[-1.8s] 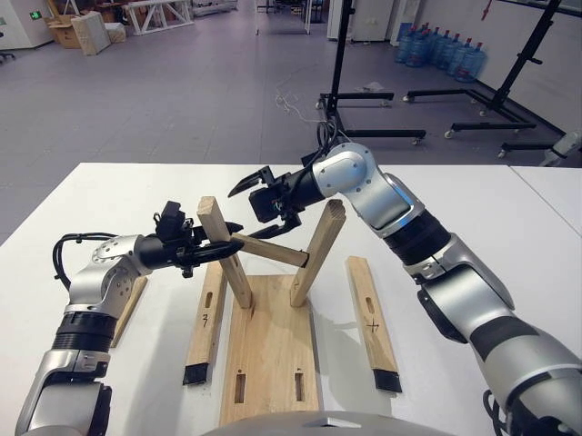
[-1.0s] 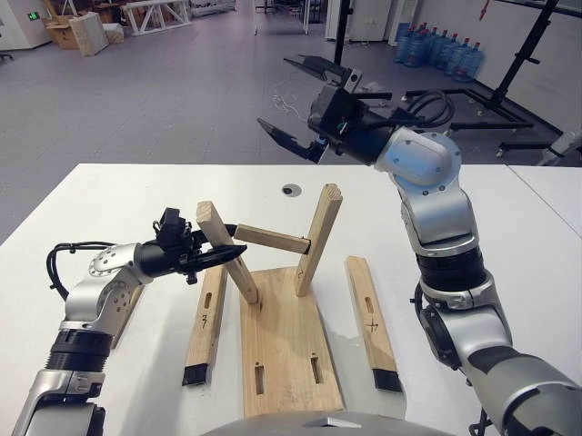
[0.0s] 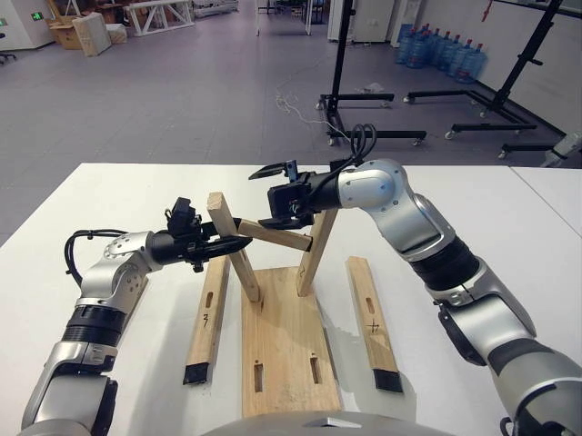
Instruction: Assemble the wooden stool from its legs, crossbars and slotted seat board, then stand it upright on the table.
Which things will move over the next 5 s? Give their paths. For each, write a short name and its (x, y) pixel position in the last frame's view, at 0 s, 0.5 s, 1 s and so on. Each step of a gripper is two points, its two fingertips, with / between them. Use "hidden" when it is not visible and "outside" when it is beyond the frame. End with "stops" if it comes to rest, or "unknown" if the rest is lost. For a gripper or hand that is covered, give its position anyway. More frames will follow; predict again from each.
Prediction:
slotted wooden seat board: (286, 341) (286, 341) (288, 342) (291, 348) (292, 351) (292, 347) (291, 340) (287, 340) (294, 340) (304, 334) (300, 331)
wooden leg: (234, 246) (233, 246) (234, 248) (232, 255) (231, 260) (230, 257) (230, 252) (228, 249) (241, 248) (247, 247) (246, 243)
wooden leg marked 2: (320, 238) (321, 239) (324, 241) (323, 245) (322, 247) (321, 244) (318, 238) (319, 240) (330, 241) (332, 234) (330, 232)
short wooden crossbar: (275, 235) (275, 236) (277, 243) (277, 251) (276, 259) (275, 259) (274, 252) (274, 253) (284, 253) (289, 248) (287, 244)
left gripper: (246, 221)/(253, 239) (248, 221)/(252, 239) (250, 224)/(253, 241) (249, 232)/(252, 249) (248, 236)/(251, 254) (247, 233)/(250, 251) (246, 228)/(249, 245) (246, 228)/(248, 245) (258, 228)/(262, 245) (262, 226)/(269, 244) (261, 223)/(266, 240)
right gripper: (257, 222)/(248, 178) (263, 224)/(251, 183) (267, 232)/(251, 192) (264, 236)/(253, 196) (258, 243)/(250, 204) (282, 227)/(285, 199) (327, 193)/(349, 183) (323, 186)/(353, 183) (326, 195)/(350, 190) (352, 195)/(375, 189) (346, 200)/(369, 195)

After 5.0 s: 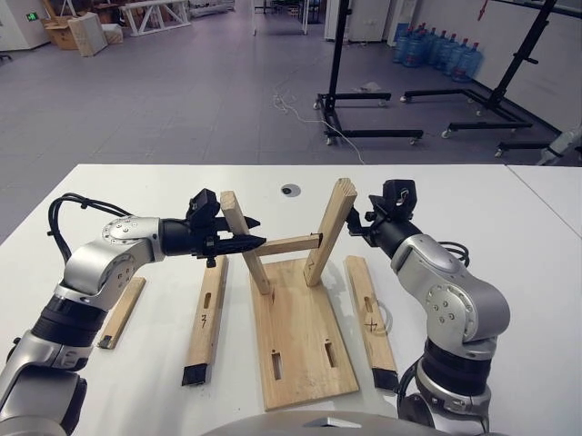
slotted wooden seat board: (300, 331) (299, 323) (296, 332) (294, 329) (294, 329) (294, 329) (294, 330) (294, 330) (294, 330) (290, 324) (280, 311)
wooden leg: (246, 243) (240, 236) (239, 240) (238, 237) (238, 238) (238, 238) (238, 238) (238, 238) (238, 238) (239, 233) (240, 220)
wooden leg marked 2: (330, 232) (324, 223) (325, 229) (322, 228) (322, 229) (322, 229) (322, 229) (322, 229) (322, 229) (321, 226) (319, 218)
short wooden crossbar: (287, 244) (283, 237) (283, 242) (281, 240) (280, 241) (280, 241) (280, 241) (280, 241) (280, 241) (280, 237) (279, 226)
short wooden crossbar: (121, 313) (121, 313) (121, 313) (121, 313) (121, 313) (121, 313) (122, 312) (133, 255) (187, 204) (253, 242) (250, 222)
left gripper: (261, 223)/(266, 240) (255, 217)/(261, 232) (256, 221)/(261, 236) (228, 172)/(236, 199) (179, 160)/(191, 187) (141, 248)/(161, 260) (113, 316)/(136, 317) (125, 257)/(140, 258) (179, 207)/(192, 213) (244, 241)/(253, 252) (242, 221)/(250, 230)
right gripper: (346, 200)/(369, 195) (331, 198)/(352, 192) (344, 172)/(376, 163) (343, 167)/(377, 157) (346, 168)/(379, 158) (348, 171)/(382, 164) (350, 174)/(383, 167) (364, 151)/(395, 149) (368, 171)/(375, 165) (329, 245)/(309, 223) (300, 237)/(296, 216)

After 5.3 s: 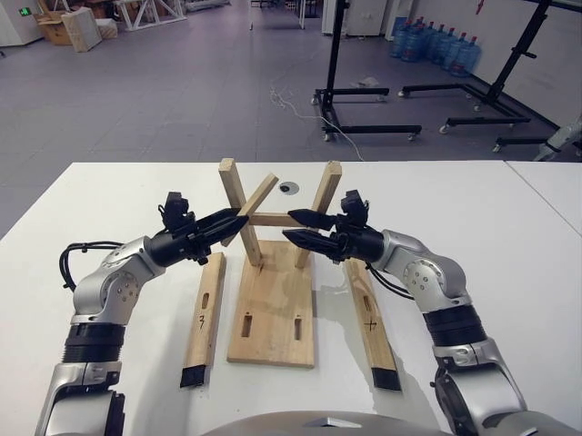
short wooden crossbar: (248, 211) (241, 191) (262, 193) (274, 195) (291, 189) (346, 249) (372, 270) (387, 281) (389, 280) (391, 279) (390, 275)
left gripper: (241, 209)/(248, 217) (236, 185)/(247, 195) (254, 191)/(266, 203) (264, 195)/(276, 207) (267, 207)/(284, 222) (233, 223)/(256, 235) (201, 223)/(226, 232) (186, 223)/(212, 231) (191, 224)/(217, 233) stops
right gripper: (282, 232)/(287, 213) (281, 198)/(289, 188) (276, 173)/(285, 171) (280, 165)/(290, 166) (304, 157)/(314, 159) (352, 216)/(363, 218) (374, 239)/(385, 241) (388, 252)/(399, 254) (391, 252)/(403, 255) (393, 252)/(405, 255) (389, 249)/(402, 251)

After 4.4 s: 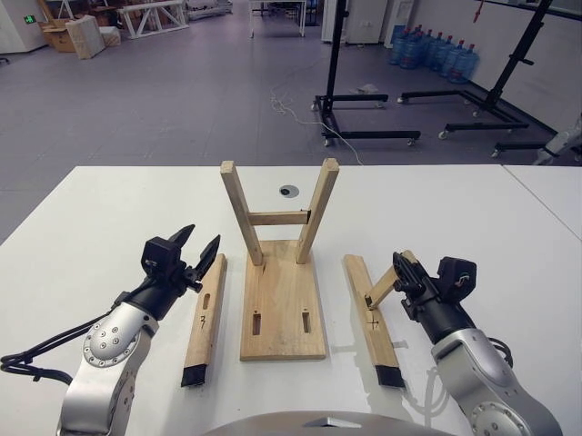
short wooden crossbar: (391, 280) (390, 276) (389, 272) (394, 259) (390, 257) (387, 256) (386, 256) (386, 256) (374, 260) (332, 283) (332, 283)
wooden leg marked 4: (373, 321) (378, 315) (384, 310) (389, 295) (387, 293) (386, 292) (386, 292) (386, 292) (386, 293) (372, 292) (372, 292)
left gripper: (195, 224)/(220, 234) (194, 225)/(219, 235) (193, 226)/(217, 236) (194, 224)/(219, 233) (194, 221)/(219, 229) (192, 218)/(217, 226) (189, 216)/(215, 224) (188, 215)/(214, 223) (199, 220)/(223, 228) (192, 223)/(217, 230) (184, 232)/(210, 237)
right gripper: (394, 253)/(406, 255) (390, 250)/(403, 252) (386, 247)/(400, 249) (388, 234)/(404, 236) (381, 240)/(398, 242) (376, 234)/(400, 233) (379, 197)/(407, 195) (383, 149)/(413, 145) (346, 201)/(371, 195) (369, 207)/(392, 209) (377, 266)/(398, 263)

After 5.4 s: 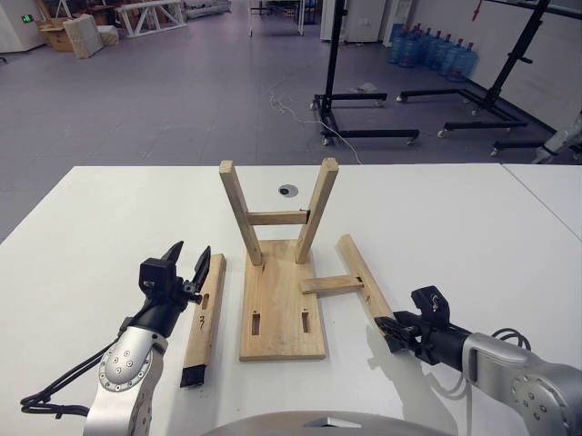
short wooden crossbar: (332, 283) (408, 168) (471, 93) (473, 174) (434, 216) (412, 213) (415, 208) (364, 249) (290, 273) (293, 284) (299, 296)
wooden leg marked 4: (372, 292) (397, 192) (395, 121) (302, 174) (270, 227) (267, 241) (266, 243) (243, 251) (227, 273) (236, 280) (243, 294)
left gripper: (183, 241)/(209, 245) (202, 226)/(220, 236) (220, 205)/(221, 223) (228, 170)/(197, 207) (229, 178)/(210, 214) (248, 169)/(213, 219) (246, 174)/(226, 204) (235, 188)/(220, 217) (224, 231)/(230, 256) (238, 243)/(244, 270) (240, 270)/(252, 305)
right gripper: (375, 319)/(393, 312) (397, 236)/(414, 236) (407, 188)/(421, 191) (367, 270)/(378, 257) (353, 301)/(363, 272) (351, 309)/(360, 282) (354, 312)/(362, 283) (347, 269)/(330, 265) (363, 213)/(371, 210) (360, 215)/(366, 211) (354, 223)/(360, 219)

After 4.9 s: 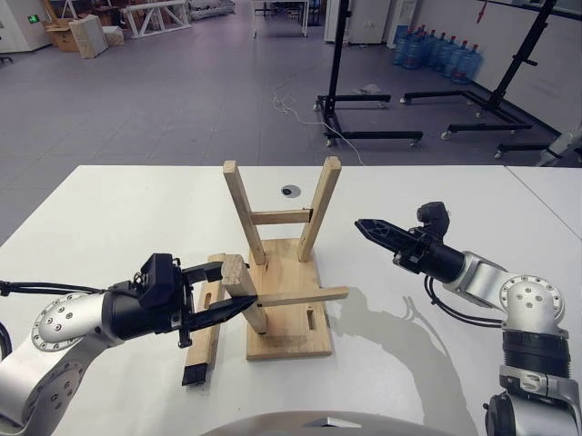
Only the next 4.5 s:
wooden leg marked 3: (205, 320) (205, 320) (205, 320) (193, 316) (174, 245) (239, 177) (246, 188) (254, 198) (257, 196) (337, 219)
wooden leg marked 4: (246, 293) (232, 294) stops
left gripper: (247, 265)/(258, 297) (208, 289)/(228, 335) (195, 289)/(224, 306) (181, 312)/(208, 320) (158, 253)/(185, 254) (216, 197)/(230, 212) (224, 205)/(237, 222) (233, 213)/(245, 233) (234, 209)/(240, 226) (175, 209)/(184, 221)
right gripper: (355, 223)/(360, 219) (354, 225)/(357, 222) (349, 243)/(355, 243) (341, 252)/(346, 250) (344, 233)/(348, 231) (275, 188)/(269, 173) (268, 181)/(263, 166) (262, 173)/(257, 159) (263, 169)/(261, 157) (344, 199)/(338, 184)

